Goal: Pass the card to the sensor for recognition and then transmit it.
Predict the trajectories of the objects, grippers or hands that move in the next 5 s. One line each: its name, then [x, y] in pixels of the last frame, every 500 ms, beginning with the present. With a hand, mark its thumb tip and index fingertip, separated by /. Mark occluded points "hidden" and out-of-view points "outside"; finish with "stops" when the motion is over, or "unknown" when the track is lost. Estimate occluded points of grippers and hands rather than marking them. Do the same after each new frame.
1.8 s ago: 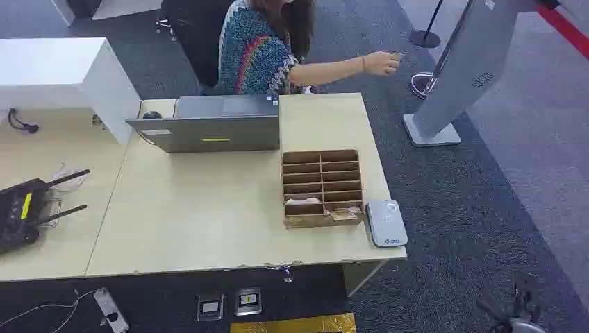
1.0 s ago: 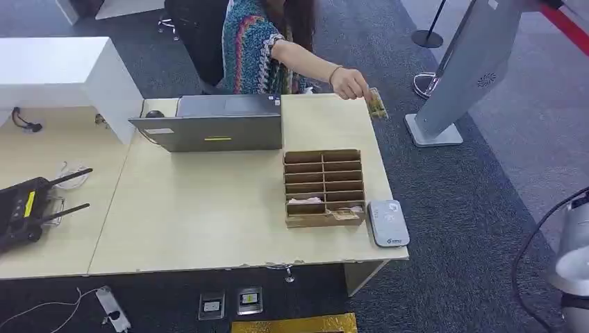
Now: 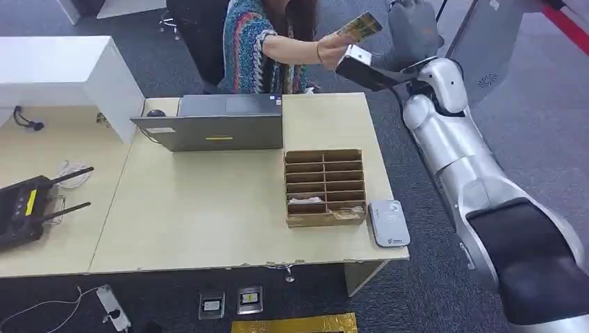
gold patterned card: [360, 28] [357, 37] [354, 47] [358, 52] [366, 68] [383, 99] [400, 130] [410, 156] [409, 174] [400, 190] [392, 197]
right robot hand: [380, 52]/[390, 4] [371, 49]/[375, 20] [363, 45]/[360, 36] [367, 48]/[364, 40] [375, 63]/[372, 56] [389, 95]/[386, 89] [404, 128]/[399, 121] [413, 155]/[409, 148] [411, 172]/[408, 165] [404, 186]/[400, 181] [396, 194]/[391, 189]
human hand on the left: [350, 36]/[356, 39] [349, 41]/[353, 46] [348, 47]/[350, 54] [348, 53]/[352, 59] [339, 50]/[343, 53] [313, 33]/[319, 33] [288, 15]/[294, 12] [273, 4]/[280, 0] [274, 3]/[281, 0] [261, 10]/[263, 7] [244, 20]/[241, 15]

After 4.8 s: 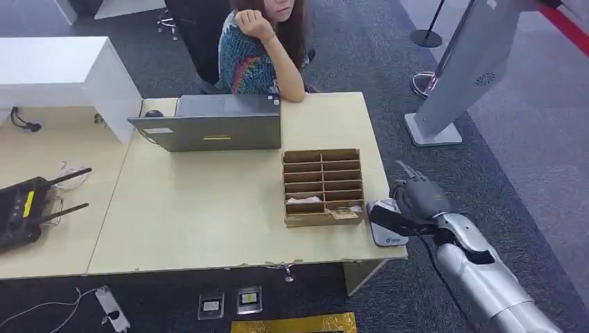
gold patterned card: [392, 198] [391, 197] [390, 195] [422, 122] [401, 49] [371, 36] [345, 60] [335, 87] [337, 117] [338, 134] [338, 134]
right robot hand: [397, 194]/[392, 190] [395, 193]/[390, 188] [394, 192]/[389, 186] [427, 121]/[421, 116] [406, 49]/[400, 43] [375, 36]/[370, 30] [348, 60]/[344, 54] [339, 71]/[341, 51] [341, 73]/[353, 30] [346, 100]/[361, 41] [354, 165]/[361, 100]
human hand on the left: [241, 22]/[237, 17] [248, 18]/[247, 12] [255, 14]/[257, 7] [267, 19]/[274, 12] [304, 29]/[316, 24] [322, 49]/[335, 47] [323, 74]/[336, 77] [336, 87]/[348, 94] [355, 94]/[368, 103] [339, 78]/[350, 84] [271, 28]/[276, 23]

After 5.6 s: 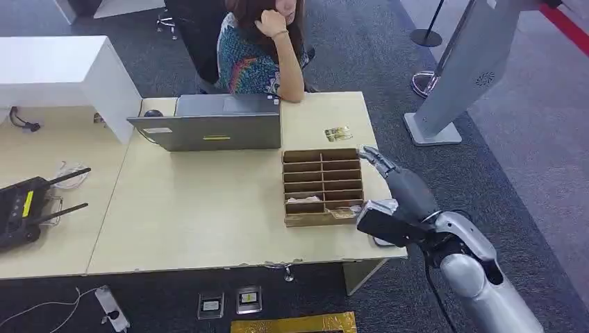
tan card: [343, 214] [343, 214] [343, 214] [343, 214] [343, 214] [343, 214] [343, 214] [343, 214] [344, 214] [345, 214] [347, 203]
right robot hand: [361, 210]/[360, 154] [354, 226]/[357, 167] [350, 236]/[352, 181] [352, 232]/[357, 178] [357, 230]/[362, 174] [348, 234]/[354, 180] [339, 235]/[344, 184] [341, 229]/[344, 182] [347, 224]/[349, 186] [349, 219]/[348, 198] [352, 205]/[349, 195]

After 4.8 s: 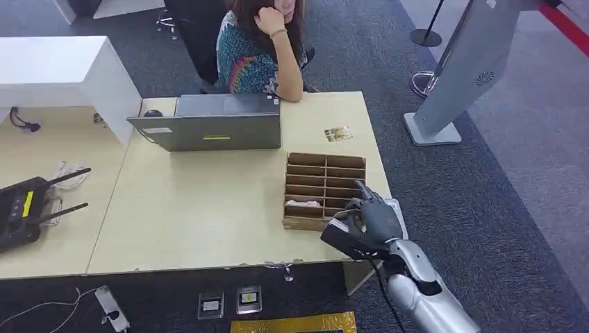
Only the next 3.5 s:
tan card: [345, 213] [351, 188] [358, 142] [368, 68] [343, 62] [325, 93] [341, 132] [337, 133]
right robot hand: [350, 216]/[348, 205] [355, 189]/[351, 180] [364, 142]/[358, 134] [376, 65]/[370, 57] [348, 63]/[341, 56] [329, 95]/[324, 86] [313, 52]/[337, 16] outside
human hand on the left: [255, 18]/[260, 10] [254, 19]/[260, 11] [286, 45]/[294, 43] [366, 109]/[377, 123] [325, 72]/[333, 85] [318, 96]/[326, 106] [338, 128]/[340, 138] [327, 139]/[333, 152]

